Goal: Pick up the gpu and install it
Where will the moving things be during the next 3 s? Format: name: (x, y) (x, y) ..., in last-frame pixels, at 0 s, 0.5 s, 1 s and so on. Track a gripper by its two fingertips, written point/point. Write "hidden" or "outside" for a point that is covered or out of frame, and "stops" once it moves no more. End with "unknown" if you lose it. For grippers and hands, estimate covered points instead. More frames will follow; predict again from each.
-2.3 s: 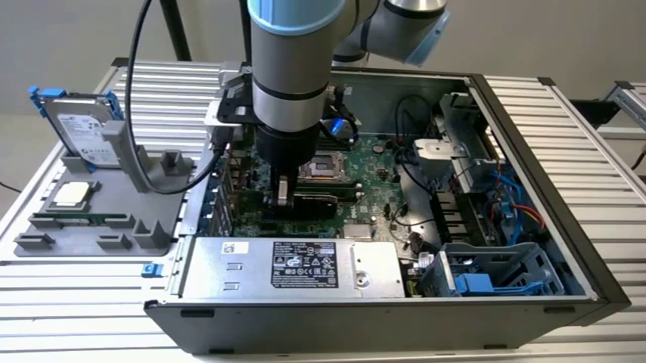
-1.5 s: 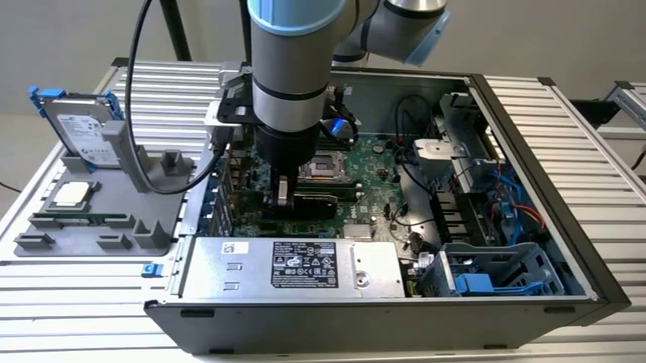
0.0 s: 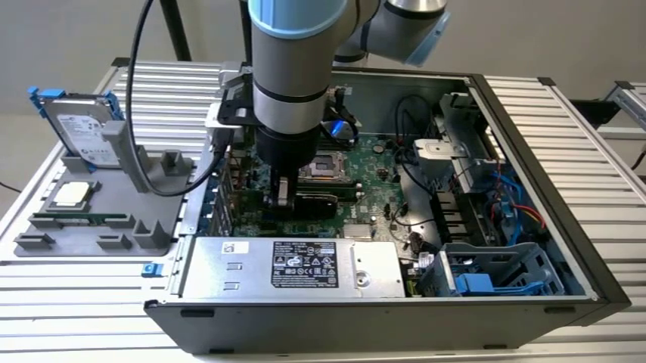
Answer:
gripper: (283, 181)/(281, 228) (283, 171)/(280, 219) (283, 161)/(280, 210) (281, 188)/(281, 188) stops

